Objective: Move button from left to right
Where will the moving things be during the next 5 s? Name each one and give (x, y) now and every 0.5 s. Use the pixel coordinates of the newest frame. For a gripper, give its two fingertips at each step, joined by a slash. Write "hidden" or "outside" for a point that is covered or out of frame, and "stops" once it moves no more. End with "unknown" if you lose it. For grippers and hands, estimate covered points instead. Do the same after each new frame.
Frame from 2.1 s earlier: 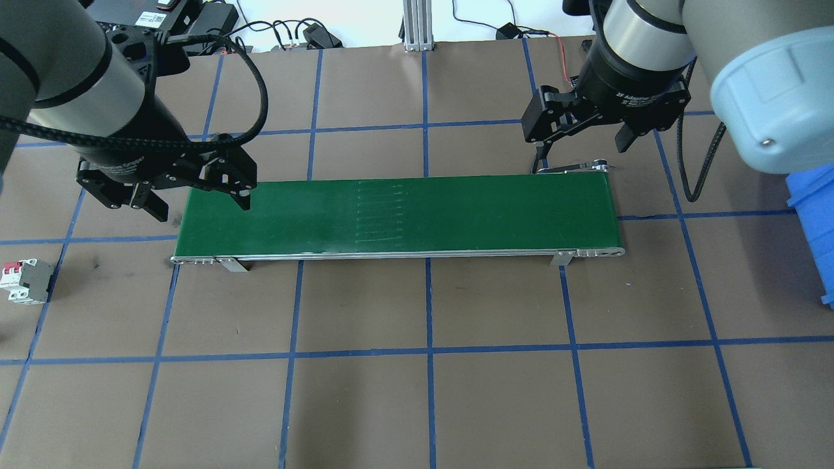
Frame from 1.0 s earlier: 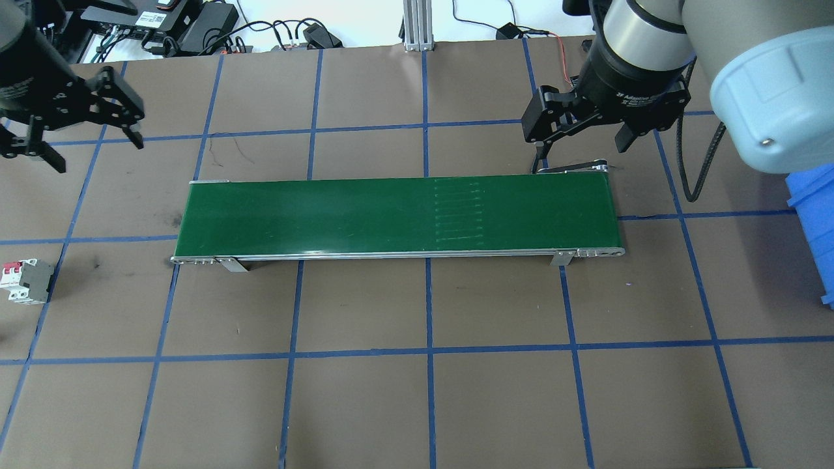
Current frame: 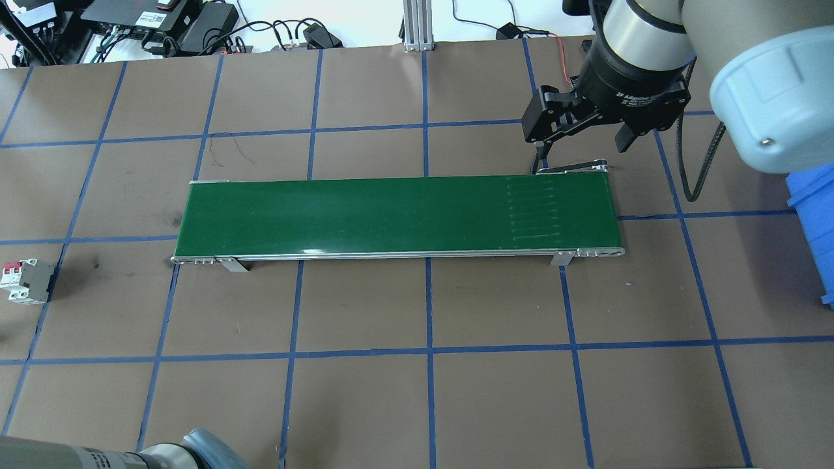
green push button: hidden hidden hidden hidden hidden hidden hidden hidden (51, 177) (162, 163) (195, 172)
left gripper: outside outside outside outside outside outside outside outside (39, 188)/(68, 171) (154, 178)/(174, 156) (189, 185)/(204, 163)

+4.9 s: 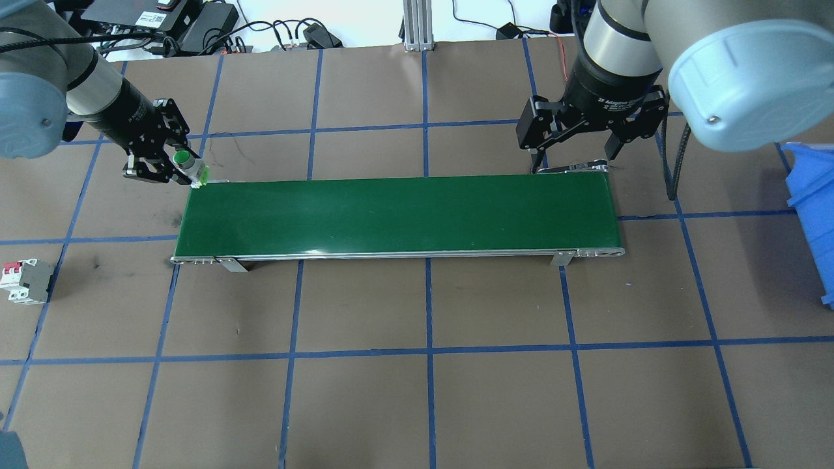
green push button: (192, 168) (207, 185) (212, 198) (214, 202) (215, 202) (242, 206) (280, 205) (316, 204) (354, 203) (388, 202) (426, 201)
left gripper: (185, 181)/(201, 159) (202, 198)/(214, 176) (209, 211)/(216, 186) (210, 215)/(217, 190) (209, 216)/(217, 189) (210, 221)/(226, 180) (194, 214)/(220, 170) (167, 199)/(218, 160) (174, 201)/(244, 180) (157, 192)/(239, 178) (151, 188)/(236, 174)
right gripper: (536, 164)/(610, 158) (549, 171)/(622, 165) (547, 171)/(620, 164) (542, 170)/(612, 164) (540, 167)/(609, 160) (537, 166)/(606, 160) (517, 172)/(580, 168) (512, 183)/(569, 182) (513, 181)/(568, 187) (507, 180)/(563, 190) (484, 179)/(539, 190)

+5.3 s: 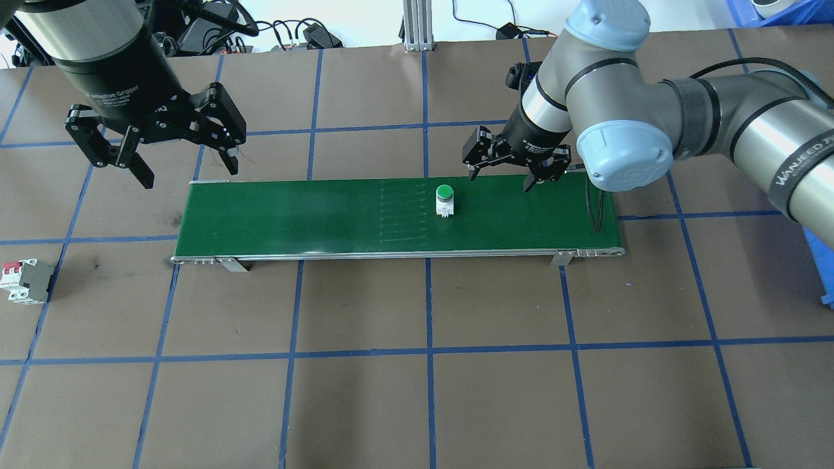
green push button: (444, 201) (482, 199) (547, 187) (627, 173) (795, 163) hidden hidden hidden hidden hidden hidden
right gripper: (472, 179)/(526, 190) (468, 188)/(519, 194) (529, 182)/(566, 184) (614, 172)/(636, 167) (784, 162)/(805, 160) outside outside outside outside (753, 154)/(818, 128) (627, 160)/(697, 138)

